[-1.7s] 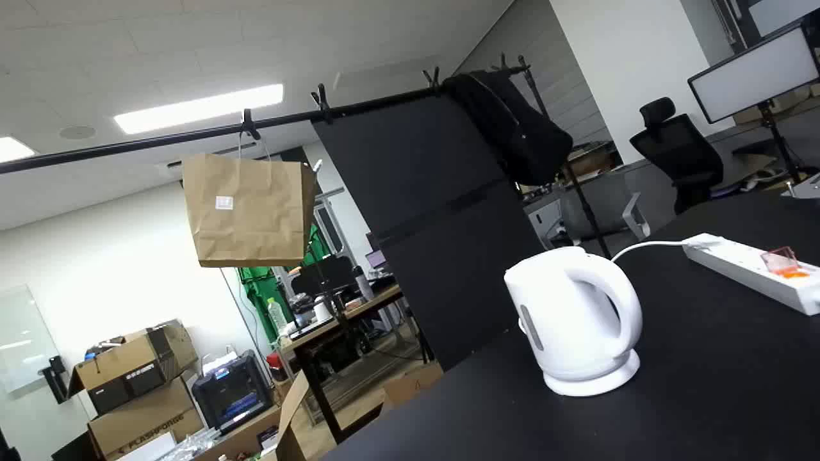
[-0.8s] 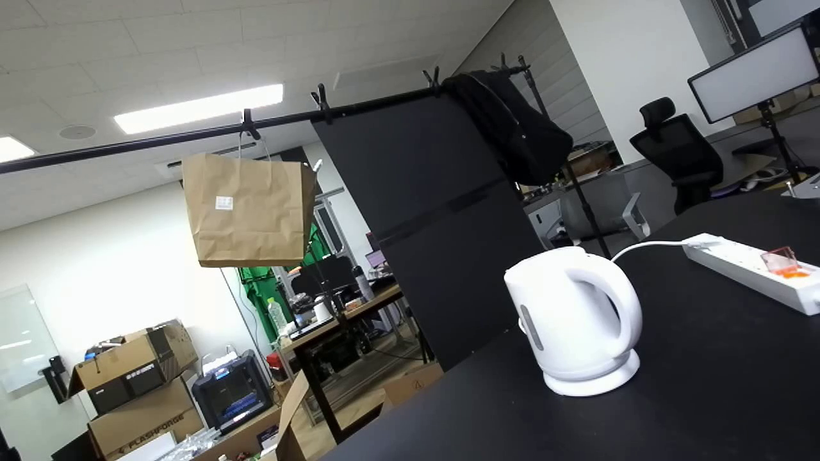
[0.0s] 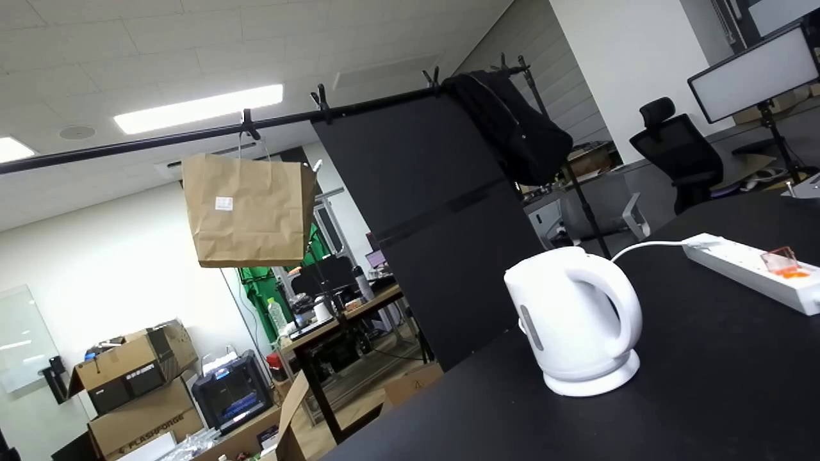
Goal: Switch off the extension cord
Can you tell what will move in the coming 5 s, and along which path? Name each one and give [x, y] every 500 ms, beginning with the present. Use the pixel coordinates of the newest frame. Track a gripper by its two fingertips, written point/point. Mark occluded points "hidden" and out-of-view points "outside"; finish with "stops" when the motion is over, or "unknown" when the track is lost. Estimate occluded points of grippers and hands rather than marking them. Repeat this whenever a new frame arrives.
black robot gripper: outside outside outside [794, 122]/[802, 119] [774, 141]/[782, 138] [755, 189]/[764, 187] [760, 214]/[769, 213] [767, 228]/[776, 227] [770, 230]/[779, 229] [787, 246]/[796, 245] [789, 259]/[798, 258]

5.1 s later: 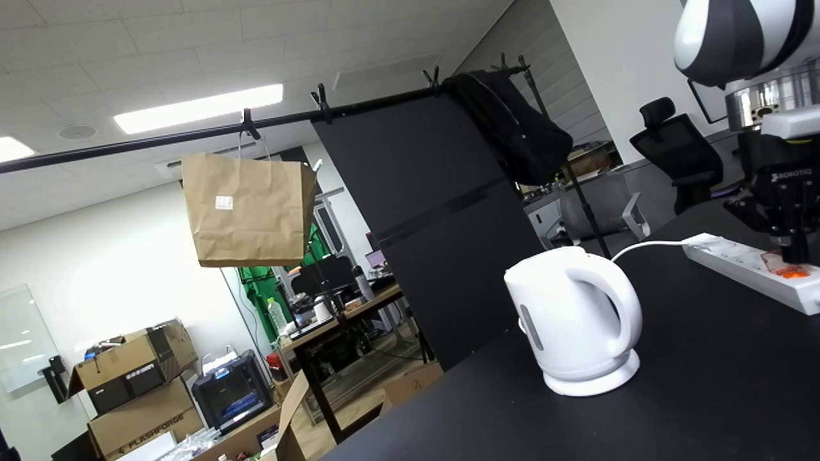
white power strip: [758, 270] [758, 270] [758, 270] [758, 270] [758, 270] [757, 270] [755, 275] [751, 281] stops
black robot gripper: [792, 262]/[801, 261] [788, 272]/[797, 271] [784, 277]/[793, 275] [783, 278]/[792, 275] [782, 278]/[791, 275] [782, 278]/[791, 276] [774, 282]/[782, 282] [764, 288]/[772, 289] [753, 290]/[761, 291] [732, 263]/[740, 264] [728, 239]/[736, 240]

